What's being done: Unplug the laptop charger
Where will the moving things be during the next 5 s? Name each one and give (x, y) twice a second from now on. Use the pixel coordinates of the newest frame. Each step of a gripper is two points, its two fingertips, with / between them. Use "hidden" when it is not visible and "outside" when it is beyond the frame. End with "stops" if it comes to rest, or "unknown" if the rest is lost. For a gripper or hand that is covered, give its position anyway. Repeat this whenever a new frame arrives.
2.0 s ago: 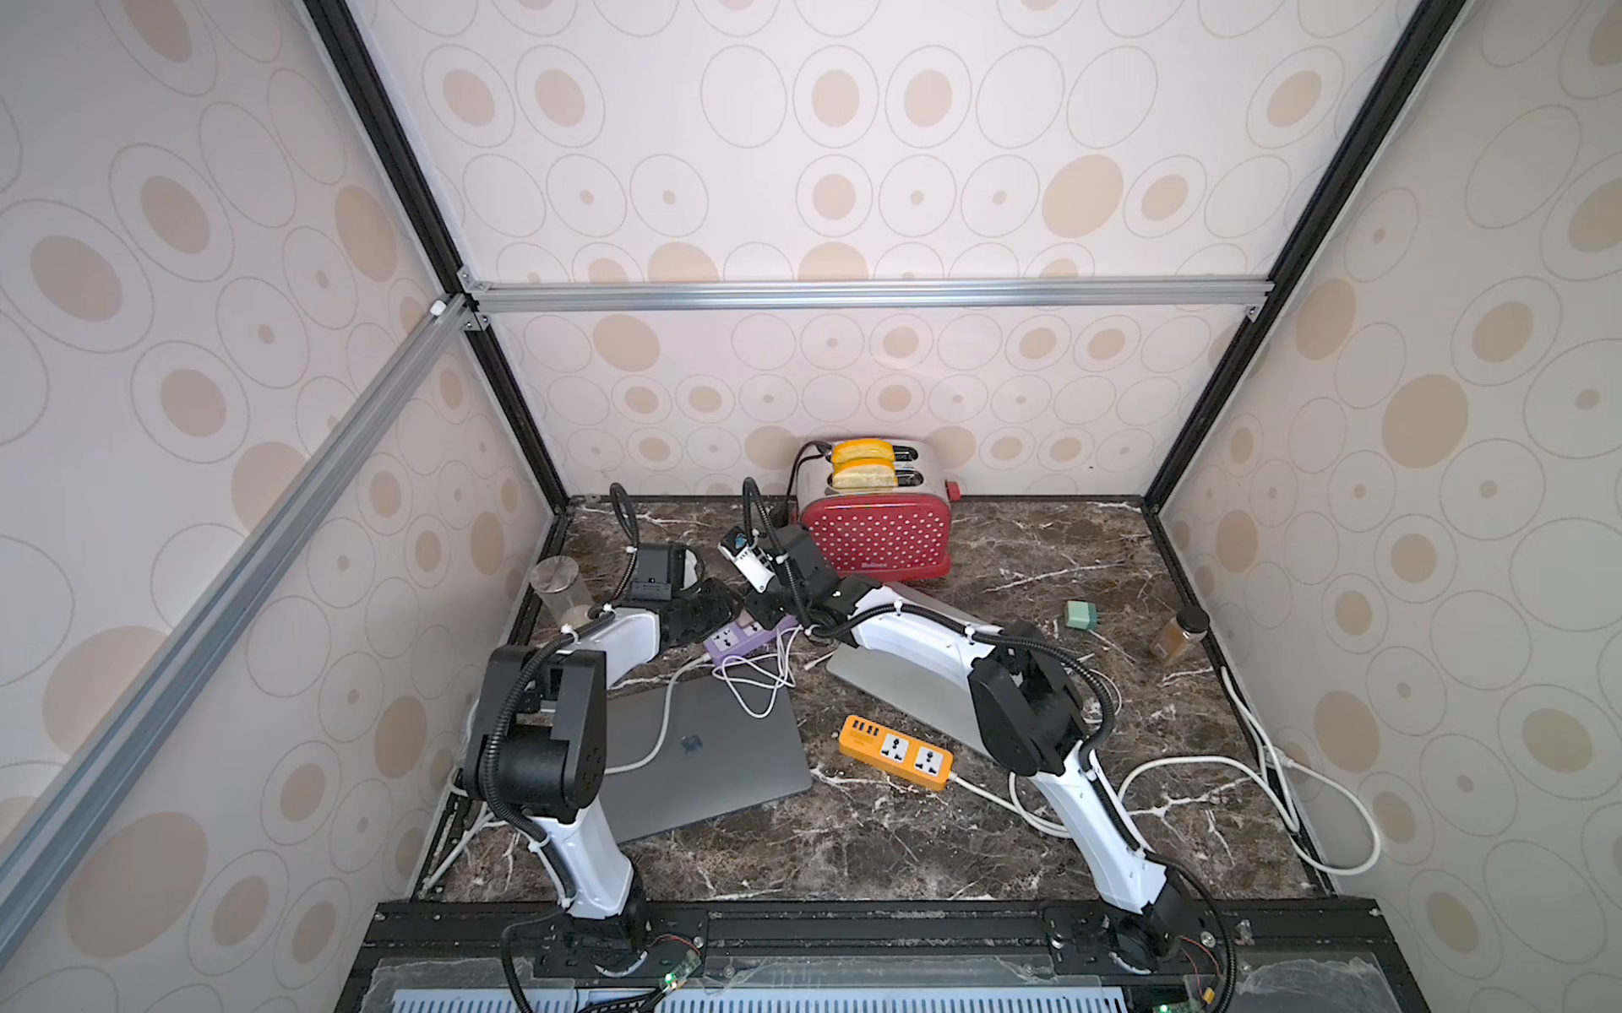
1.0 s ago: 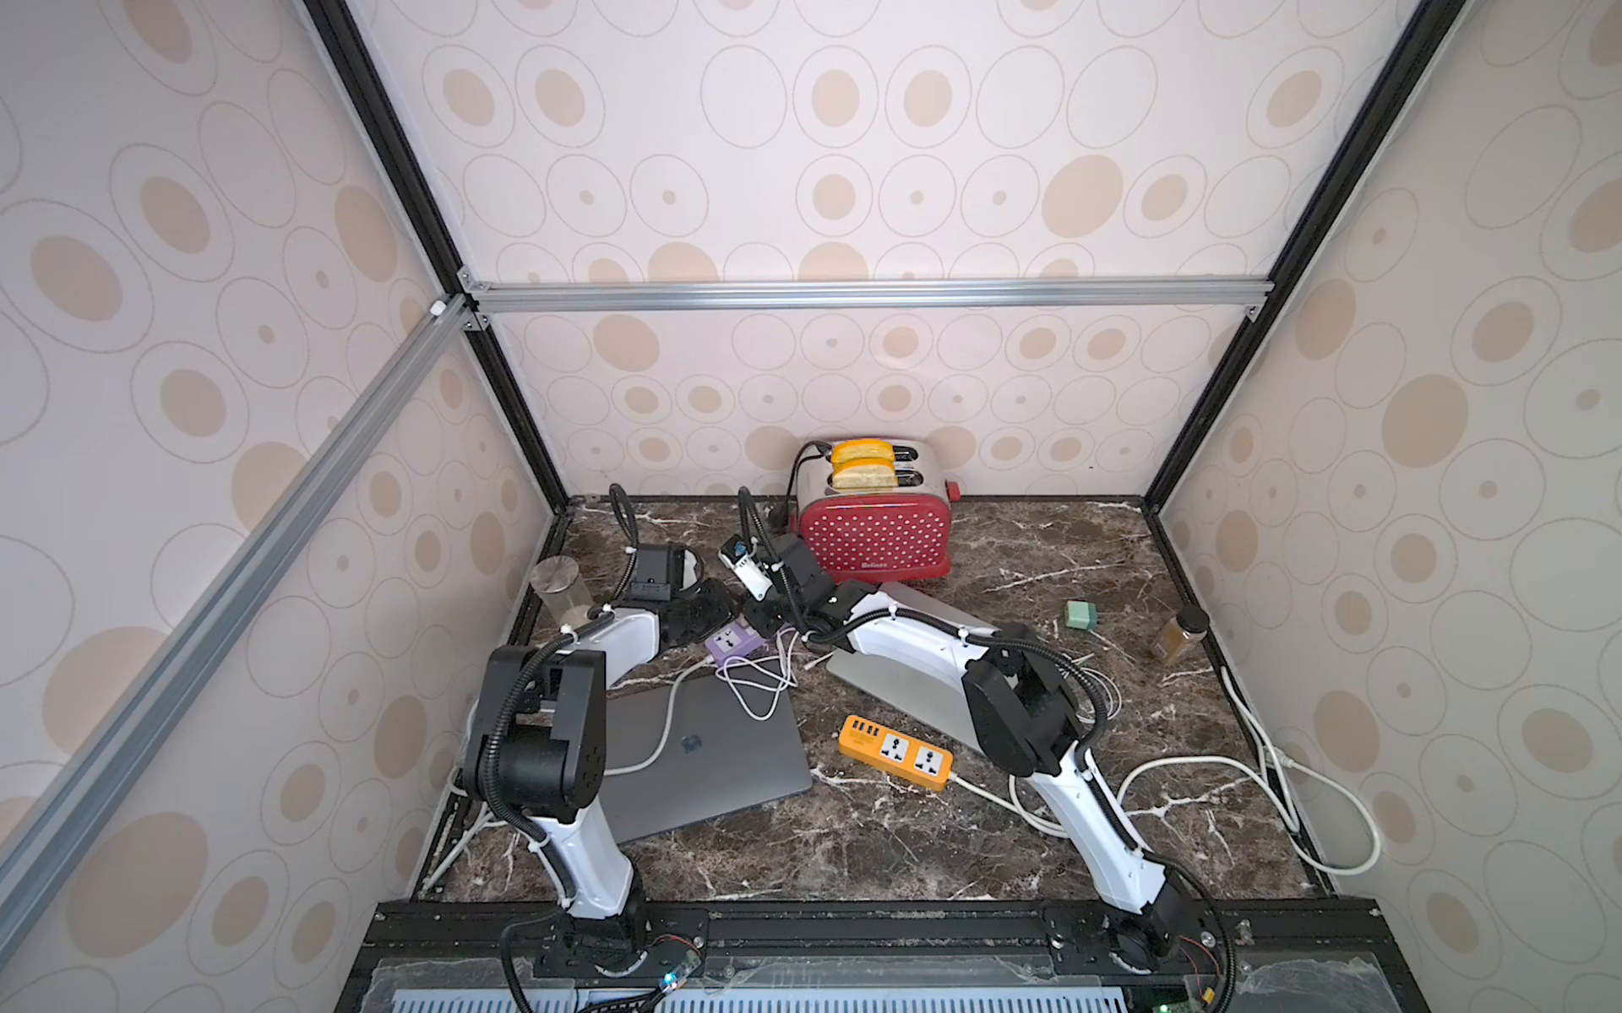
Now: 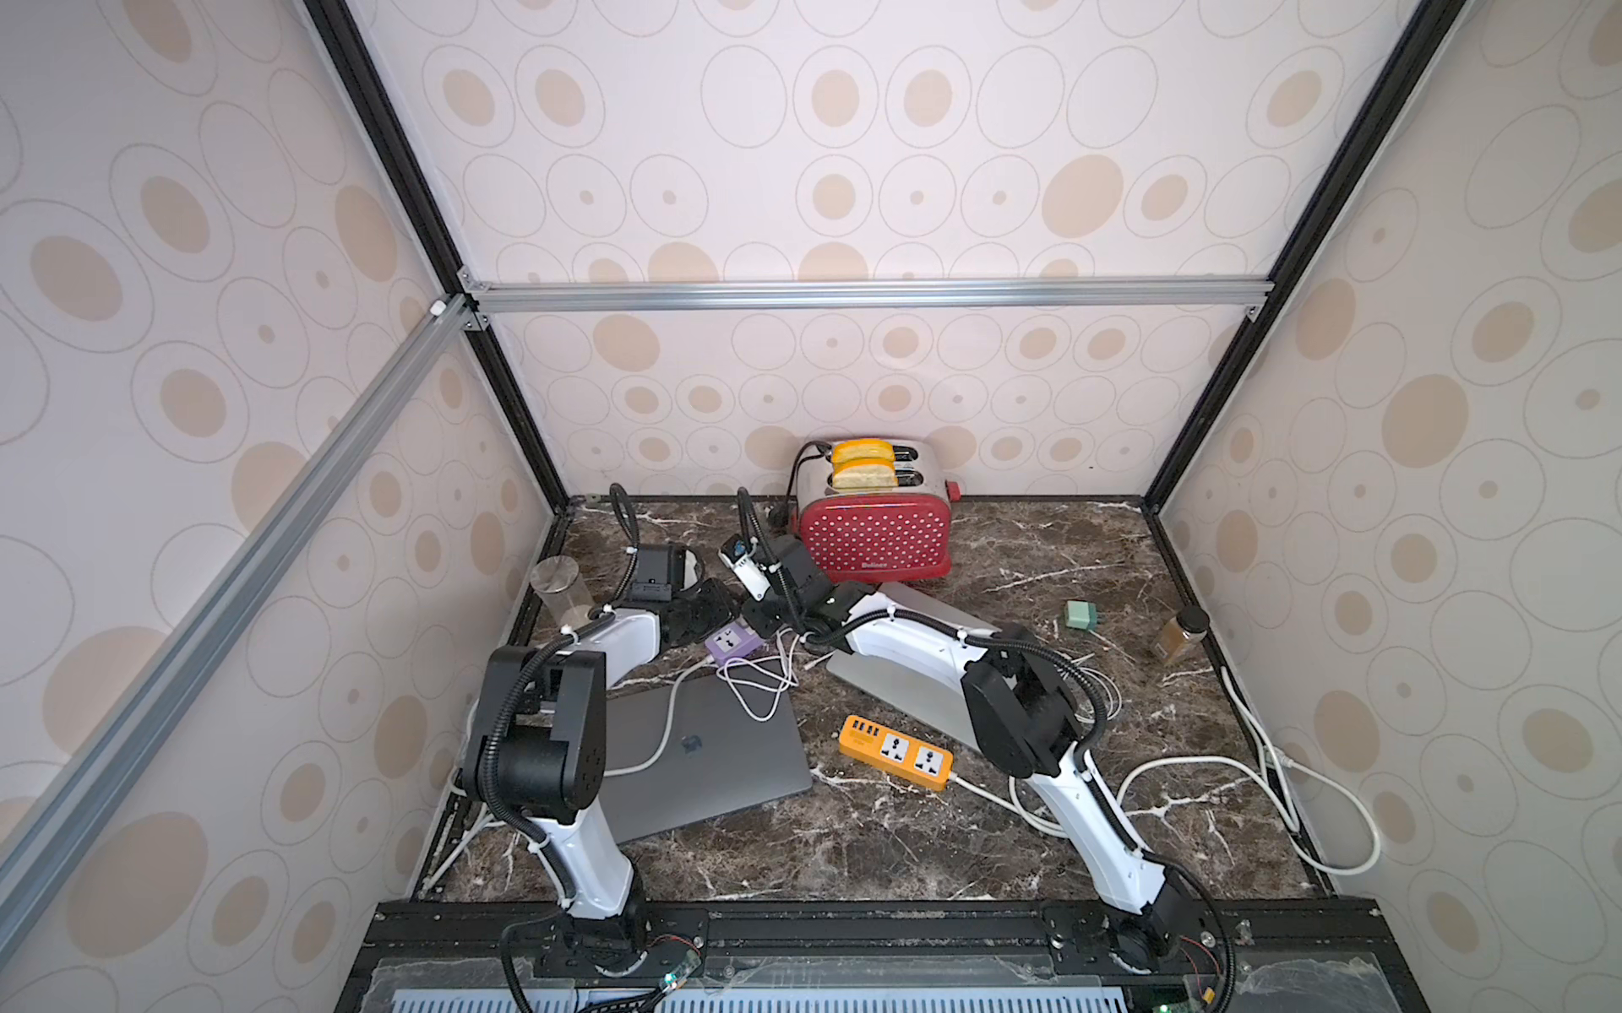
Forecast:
robot's left gripper: (723, 619)/(741, 607) (724, 618)/(742, 606) (725, 617)/(743, 606) (724, 617)/(742, 605) (723, 617)/(742, 605) (730, 635)/(758, 625) (732, 663)/(764, 655) (765, 661)/(801, 658) (775, 656)/(809, 659) (781, 655)/(811, 658) (791, 654)/(798, 655)
robot's right gripper: (744, 596)/(748, 592) (747, 597)/(751, 593) (750, 596)/(754, 592) (751, 586)/(755, 582) (770, 594)/(774, 590) (802, 639)/(807, 635) (796, 663)/(813, 648) (879, 684)/(903, 665) (906, 689)/(938, 668) stops

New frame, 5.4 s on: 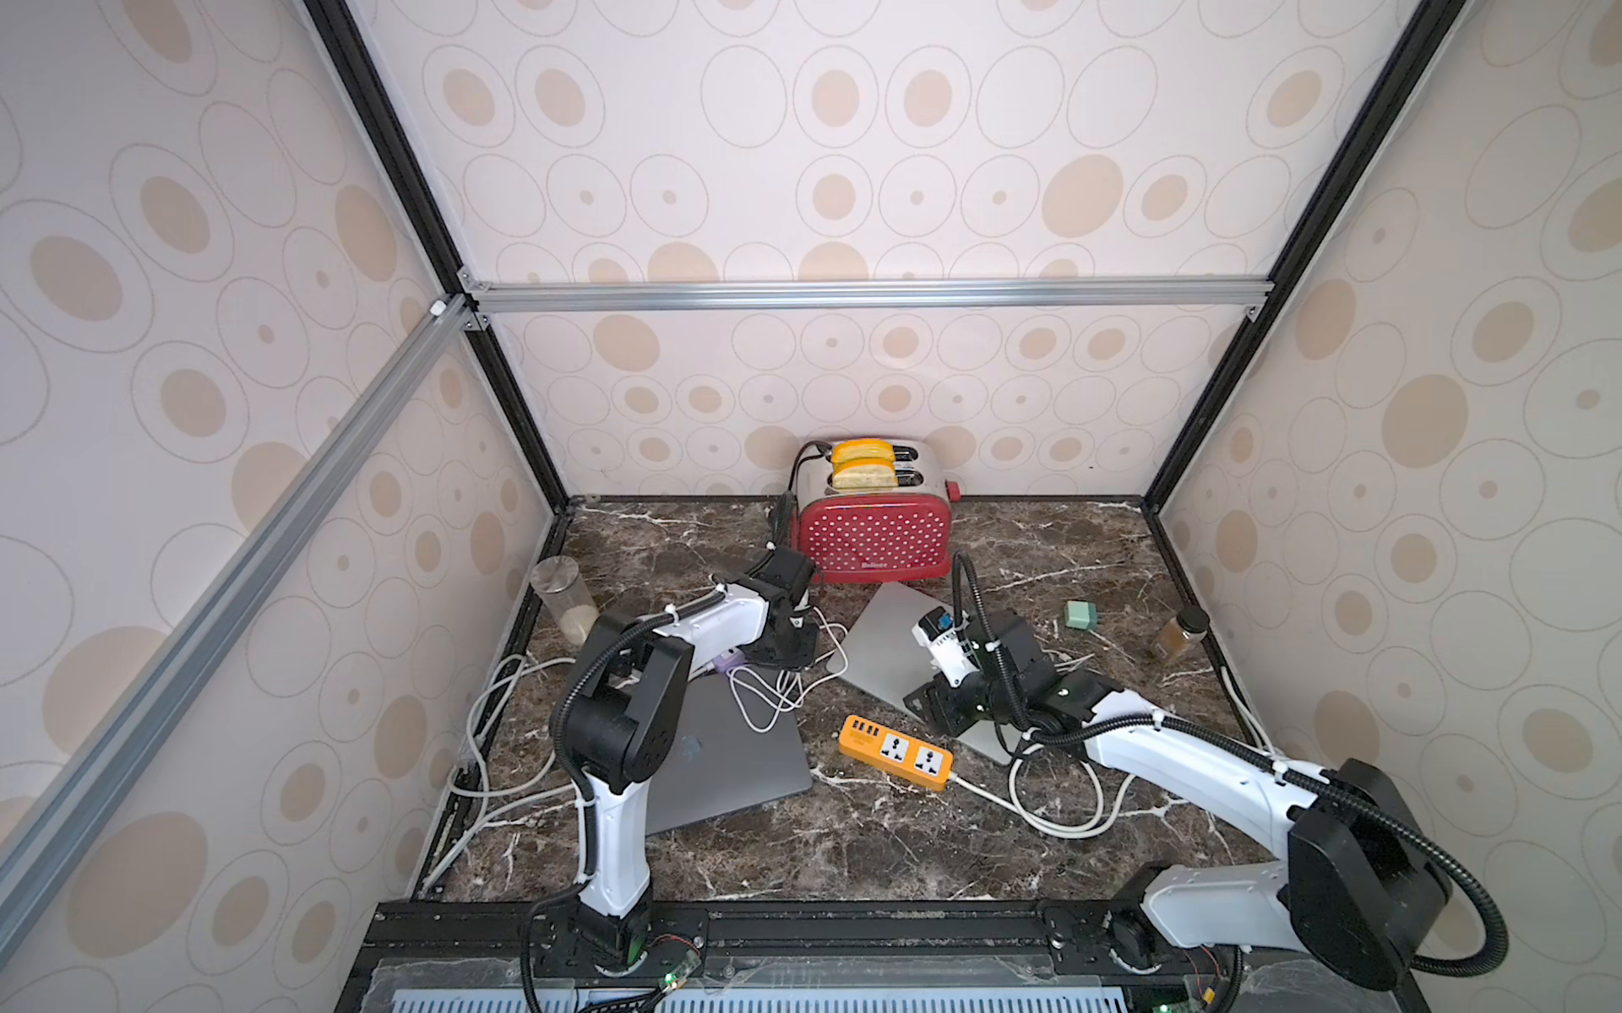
white charging cable: (781, 679) (819, 628) (765, 539) (679, 601) (668, 633) stops
robot's left gripper: (797, 662)/(804, 663) (799, 615)/(807, 616) (726, 525)/(736, 525) (642, 551)/(652, 549) (664, 598)/(672, 596) (653, 594)/(680, 588) (702, 644)/(715, 640) (717, 646)/(727, 643) stops
robot's right gripper: (908, 701)/(938, 680) (909, 704)/(939, 683) (912, 706)/(942, 685) (902, 705)/(931, 683) (845, 674)/(885, 640) (780, 645)/(816, 604) (748, 628)/(785, 588) (735, 625)/(771, 590) (731, 617)/(763, 587) (734, 620)/(758, 598) (735, 620)/(758, 600)

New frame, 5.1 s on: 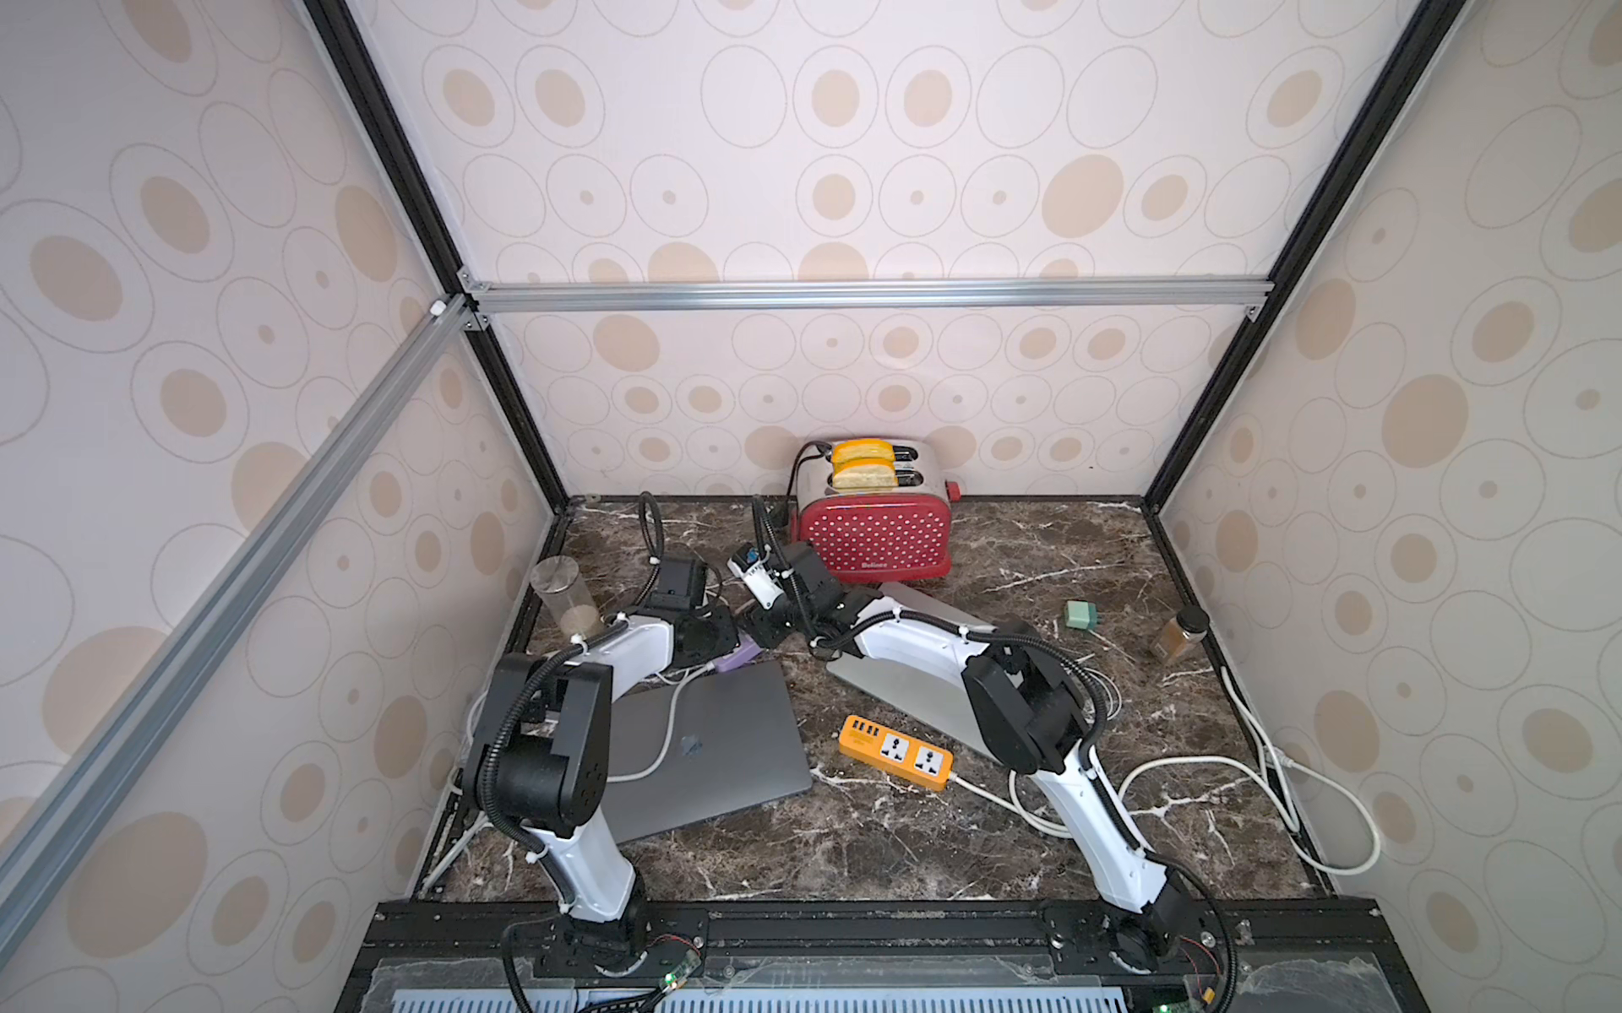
robot's left gripper: (721, 642)/(730, 639) (721, 643)/(730, 639) (721, 643)/(731, 639) (721, 643)/(731, 639) (722, 642)/(731, 639) (722, 642)/(731, 638) (723, 642)/(730, 639) (724, 638)/(732, 635) (724, 652)/(743, 647) (752, 645)/(775, 651) (747, 637)/(770, 645)
robot's right gripper: (736, 620)/(759, 600) (738, 619)/(759, 600) (733, 617)/(762, 592) (731, 613)/(760, 588) (733, 620)/(759, 598) (736, 618)/(754, 602) (738, 616)/(756, 601) (728, 603)/(747, 587) (764, 617)/(783, 602) (780, 607)/(799, 597) (776, 631)/(793, 624)

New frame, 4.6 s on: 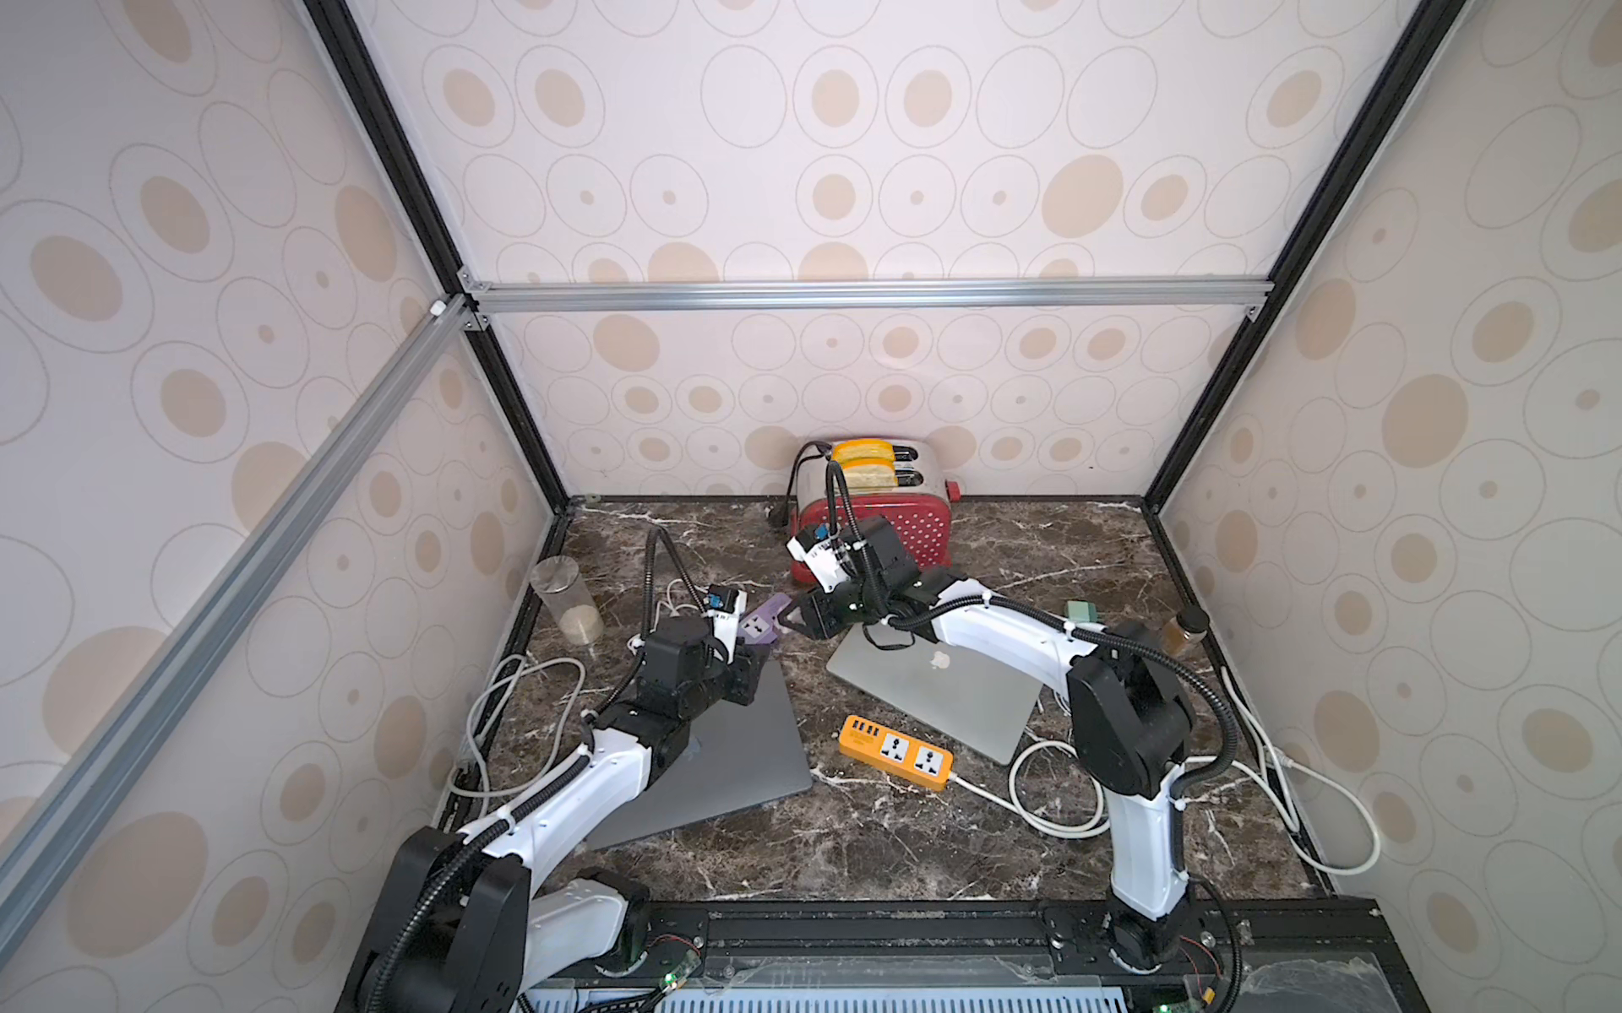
small pink charger plug: hidden hidden hidden hidden hidden (776, 607) (740, 567) hidden hidden hidden hidden
robot's left gripper: (746, 642)/(769, 649) (750, 640)/(772, 649) (759, 637)/(780, 647) (773, 625)/(788, 633) (775, 626)/(790, 634) (771, 612)/(787, 619) (743, 573)/(756, 568) (743, 582)/(756, 577) (732, 586)/(754, 578) (727, 580)/(749, 573) (726, 566)/(749, 560)
robot's right gripper: (780, 618)/(798, 608) (773, 628)/(790, 622) (768, 624)/(784, 618) (769, 620)/(785, 615) (768, 620)/(787, 613) (805, 600)/(834, 587) (853, 670)/(892, 637) (869, 689)/(908, 651) stops

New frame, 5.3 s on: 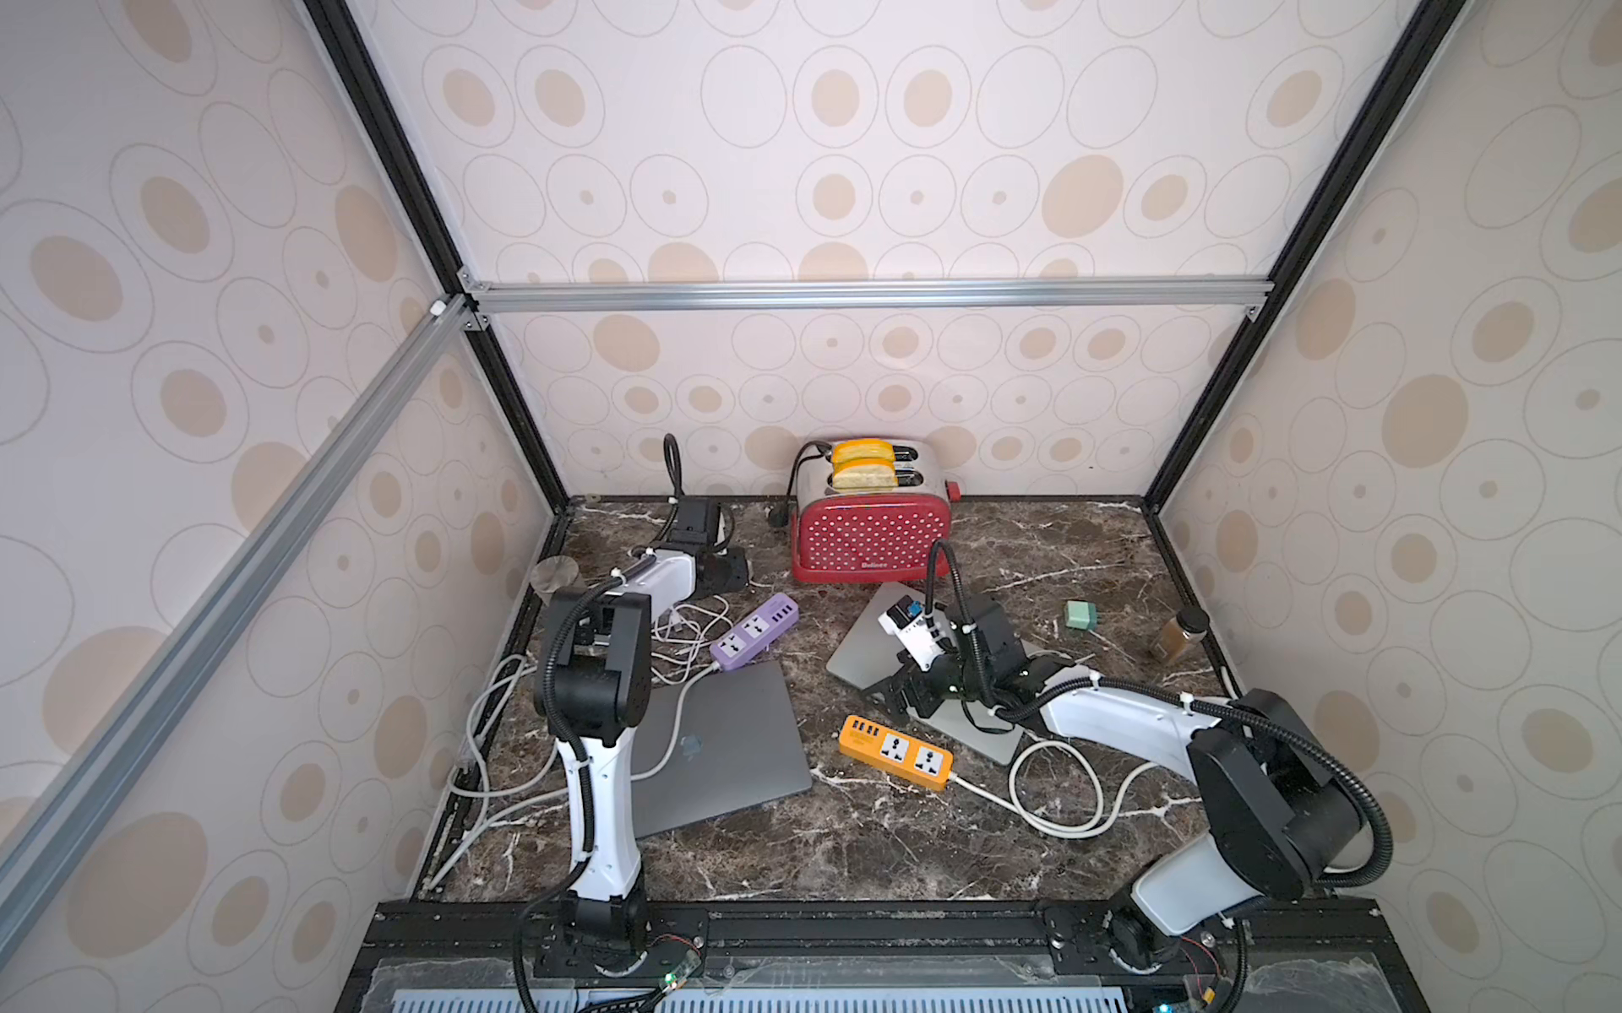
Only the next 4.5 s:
robot's left gripper: (725, 578)/(748, 573) (708, 564)/(748, 558) (614, 630)/(682, 617) (593, 661)/(659, 649) (599, 651)/(663, 643) (603, 642)/(667, 636) stops
robot's right gripper: (862, 695)/(899, 659) (870, 690)/(909, 653) (943, 670)/(999, 637) (1039, 666)/(1111, 649) (1067, 680)/(1139, 671) (1041, 658)/(1104, 644) (1058, 638)/(1123, 633) stops

